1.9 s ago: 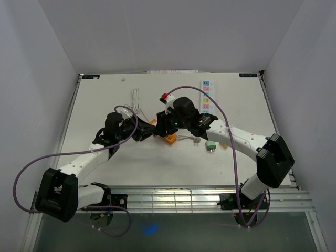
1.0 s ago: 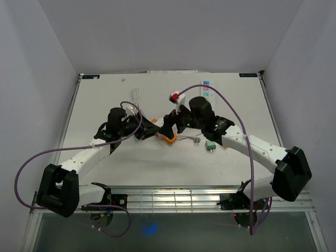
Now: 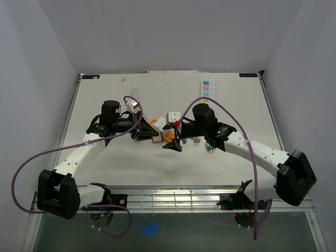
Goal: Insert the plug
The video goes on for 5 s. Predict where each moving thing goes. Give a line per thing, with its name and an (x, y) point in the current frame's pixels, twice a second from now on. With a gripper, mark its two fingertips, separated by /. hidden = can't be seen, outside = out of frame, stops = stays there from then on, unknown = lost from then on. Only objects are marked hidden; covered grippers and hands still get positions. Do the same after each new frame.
pink plug: (157, 139) (157, 140) (156, 141) (156, 140) (156, 139) (156, 139) (157, 138) (158, 138) (151, 136) (139, 134) (135, 137)
robot's left gripper: (157, 136)/(158, 134) (157, 138)/(158, 136) (157, 139)/(158, 136) (156, 139)/(158, 136) (156, 140)/(159, 136) (156, 140)/(159, 136) (157, 139)/(158, 137) (156, 140)/(158, 137) (149, 136)/(151, 134) (137, 135)/(140, 132) (133, 138)/(137, 134)
robot's right gripper: (162, 147)/(162, 129) (159, 147)/(158, 131) (158, 144)/(158, 135) (158, 144)/(158, 135) (159, 142)/(159, 133) (158, 142)/(159, 133) (159, 142)/(159, 133) (159, 143)/(160, 132) (161, 143)/(164, 127) (170, 142)/(175, 133) (168, 144)/(178, 133)

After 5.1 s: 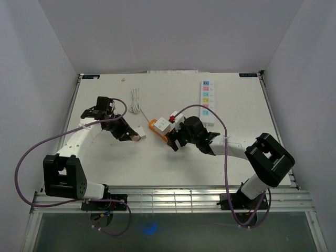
orange power strip with white cube: (163, 131) (163, 131) (156, 135) (157, 139) (158, 139) (150, 150) (148, 155) stops
pink plug: (135, 138) (132, 131) (130, 131) (134, 132) (141, 129) (138, 132) (135, 133) (133, 132) (130, 131) (123, 131) (120, 130)
white charger block: (140, 133) (140, 133) (140, 133) (139, 133) (138, 134) (128, 139) (124, 141) stops
robot's left gripper: (133, 138)/(136, 134) (129, 131)/(133, 128) (128, 131)/(132, 128) (132, 132)/(135, 129) (139, 130)/(142, 126) (137, 133)/(141, 129) (134, 135)/(138, 132) (131, 133)/(135, 130) (128, 131)/(132, 128) (121, 131)/(126, 128) (117, 130)/(122, 127)
robot's right gripper: (167, 143)/(177, 132) (164, 141)/(172, 131) (161, 146)/(166, 138) (163, 151)/(169, 144) (162, 151)/(168, 144) (153, 169)/(160, 158) (155, 161)/(161, 153) (159, 163)/(167, 149) (147, 149)/(155, 135) (143, 158)/(152, 144) (143, 156)/(152, 146)

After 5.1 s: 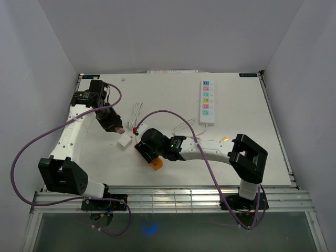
orange power strip with white cube: (149, 155) (152, 150) (148, 153) (146, 153) (146, 153) (146, 153) (146, 153) (146, 153) (146, 153) (149, 155) (154, 161)
pink plug: (120, 130) (120, 130) (120, 130) (120, 130) (120, 129) (122, 129) (127, 129) (129, 126) (124, 125) (125, 129) (133, 136)
robot's left gripper: (117, 130)/(121, 127) (117, 130)/(121, 126) (117, 130)/(121, 127) (117, 130)/(121, 127) (117, 129)/(121, 126) (119, 128)/(123, 125) (127, 131)/(131, 128) (125, 125)/(130, 123) (121, 124)/(125, 122) (123, 129)/(127, 127) (130, 136)/(135, 133)
robot's right gripper: (144, 155)/(153, 146) (151, 145)/(163, 140) (136, 154)/(152, 148) (149, 142)/(155, 139) (143, 143)/(143, 143) (146, 149)/(147, 149) (148, 146)/(151, 143) (139, 152)/(153, 142) (137, 150)/(152, 141) (145, 154)/(155, 147) (152, 164)/(158, 152)

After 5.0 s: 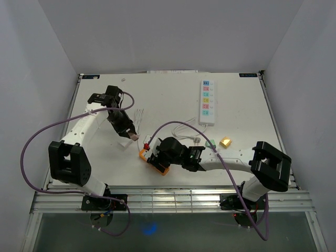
pink plug: (134, 137) (138, 141) (137, 144) (138, 145) (138, 146) (139, 145) (141, 145) (142, 146) hidden hidden hidden
robot's left gripper: (131, 137)/(135, 134) (136, 142)/(140, 138) (136, 146)/(139, 142) (135, 147)/(139, 143) (137, 148)/(140, 145) (138, 148)/(141, 144) (140, 149)/(143, 145) stops

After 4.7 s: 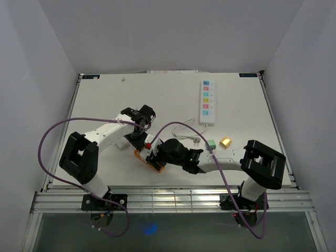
orange power strip with white cube: (150, 160) (150, 160) (150, 159) (150, 159) (147, 155) (145, 152) (142, 140) (141, 125) (141, 121) stops
robot's left gripper: (141, 150)/(144, 147) (141, 150)/(144, 147) (141, 149)/(145, 145) (140, 151)/(150, 145) (138, 147)/(153, 138) (128, 141)/(143, 131) (104, 135)/(118, 124) (109, 144)/(122, 133) (108, 142)/(121, 129) (107, 132)/(117, 124) (106, 134)/(120, 124)
robot's right gripper: (147, 161)/(153, 149) (148, 161)/(153, 149) (148, 160)/(153, 149) (147, 160)/(153, 148) (147, 160)/(153, 148) (145, 157)/(152, 146) (135, 141)/(144, 131) (136, 122)/(147, 112) (139, 111)/(152, 100) (184, 98)/(200, 96) (199, 111)/(214, 111)

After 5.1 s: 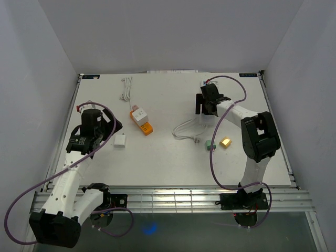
white charger block: (120, 140) (120, 140) (120, 140) (120, 140) (120, 140) (120, 140) (120, 140) (120, 140) (120, 140) (126, 129) (131, 122)
white power strip with coloured sockets: (207, 102) (207, 102) (207, 102) (207, 102) (206, 102) (186, 116) (181, 119) stops
robot's left gripper: (105, 133)/(120, 123) (105, 131)/(119, 121) (106, 132)/(121, 122) (106, 131)/(121, 123) (107, 132)/(121, 123) (108, 133)/(123, 125) (108, 138)/(124, 131) (110, 143)/(125, 139) (114, 143)/(124, 140) (119, 137)/(129, 134) (133, 125)/(138, 118)
robot's right gripper: (200, 111)/(215, 112) (202, 114)/(217, 116) (200, 123)/(212, 124) (202, 125)/(208, 126) (204, 129)/(204, 129) (173, 147)/(184, 145) (173, 137)/(189, 133) (178, 137)/(194, 133) (177, 138)/(192, 133) (174, 142)/(186, 137) (160, 140)/(169, 135)

